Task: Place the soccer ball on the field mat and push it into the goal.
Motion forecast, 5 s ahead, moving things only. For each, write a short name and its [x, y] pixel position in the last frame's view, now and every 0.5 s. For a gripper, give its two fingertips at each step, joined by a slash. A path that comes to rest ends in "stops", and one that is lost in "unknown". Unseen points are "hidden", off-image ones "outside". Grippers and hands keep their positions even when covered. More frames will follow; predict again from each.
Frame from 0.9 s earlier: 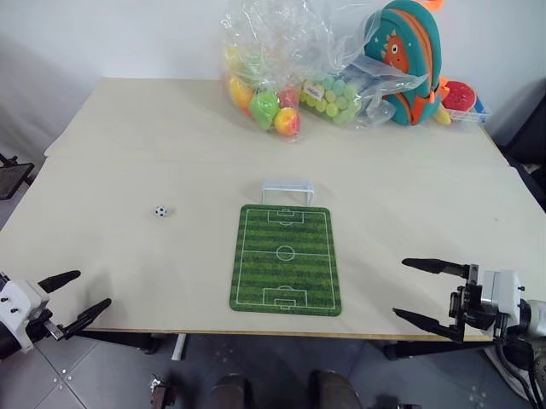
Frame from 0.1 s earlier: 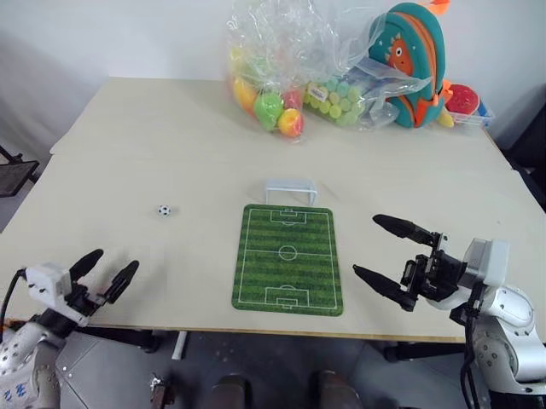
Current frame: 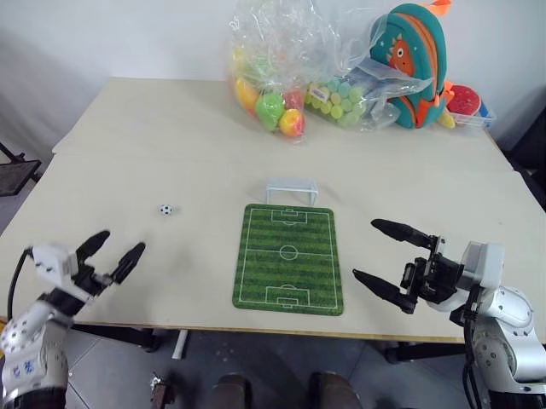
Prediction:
small black and white soccer ball: [165, 210] [168, 206] [171, 203] [200, 217] [254, 258] [299, 291] [296, 292] [294, 293] [299, 293] [300, 293] [298, 201]
left gripper: [109, 232]/[144, 244] [136, 218]/[161, 228] [162, 204]/[177, 212] [207, 212]/[213, 223] [262, 253]/[264, 267] [306, 287]/[307, 302] [284, 282]/[282, 305] [261, 276]/[257, 309] [274, 337]/[274, 346] [314, 302]/[314, 309] [305, 224]/[308, 229]
right gripper: [371, 222]/[352, 270] [370, 224]/[351, 271] [370, 226]/[350, 272] [374, 236]/[358, 283] [387, 263]/[379, 315] [397, 285]/[394, 341] [398, 281]/[394, 337] [400, 278]/[394, 332] [416, 289]/[402, 349] [419, 299]/[404, 353] [430, 247]/[400, 285]

